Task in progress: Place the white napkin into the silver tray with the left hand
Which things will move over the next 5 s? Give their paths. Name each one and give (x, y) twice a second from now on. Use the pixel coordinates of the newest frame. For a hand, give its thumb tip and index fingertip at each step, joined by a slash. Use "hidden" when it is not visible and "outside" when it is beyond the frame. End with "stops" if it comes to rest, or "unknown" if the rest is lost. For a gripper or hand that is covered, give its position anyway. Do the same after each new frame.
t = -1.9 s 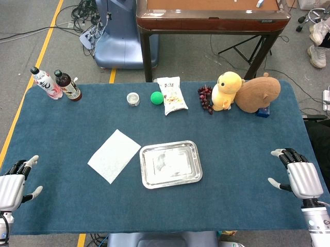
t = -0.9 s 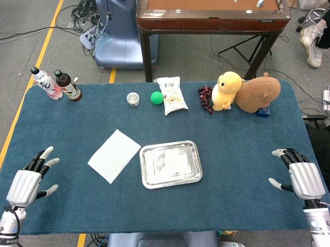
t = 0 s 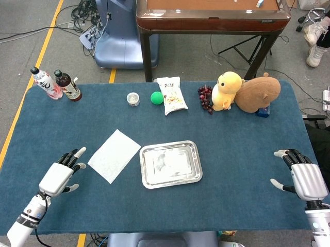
left robot hand: (78, 185)/(85, 167) (86, 182)/(92, 167) (91, 179)/(96, 165) (93, 176)/(98, 164) (96, 176)/(102, 162) (97, 175)/(103, 161) (97, 173)/(103, 160) (96, 173)/(102, 160) (97, 173)/(103, 160) (98, 171)/(102, 160) (98, 170)/(102, 160)

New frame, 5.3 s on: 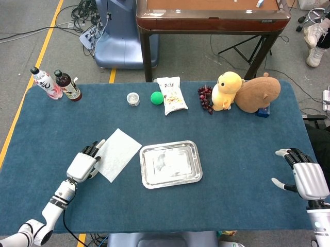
white napkin: (115, 155) (115, 154) (115, 153) (113, 152) (112, 150) (112, 147) (118, 151) (128, 158) (137, 166) (147, 170) (153, 169)
left robot hand: (98, 169)/(102, 161) (98, 166)/(101, 162) (97, 165)/(99, 160) (95, 163)/(96, 159) (93, 159)/(94, 156) (92, 155)/(94, 153) (97, 157)/(98, 154) (106, 163)/(108, 160) (117, 170)/(119, 167) (126, 172)/(129, 169) (131, 169)/(134, 166)

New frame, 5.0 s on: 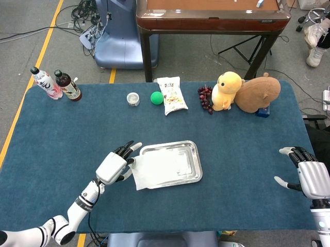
white napkin: (153, 169) (158, 169) (165, 167) (168, 165) (170, 164) stops
left robot hand: (131, 169)/(134, 166) (137, 169)/(139, 166) (143, 168)/(145, 165) (145, 166)/(148, 162) (147, 166)/(151, 160) (148, 165)/(155, 154) (147, 164)/(157, 146) (145, 164)/(156, 142) (142, 164)/(153, 140) (135, 164)/(145, 137) (110, 167)/(115, 139)
right robot hand: (274, 177)/(279, 151) (276, 177)/(280, 150) (277, 176)/(282, 150) (278, 175)/(284, 149) (279, 174)/(286, 148) (279, 174)/(286, 148) (279, 174)/(286, 148) (279, 175)/(285, 148) (278, 175)/(284, 149) (278, 175)/(284, 149) (276, 176)/(281, 150)

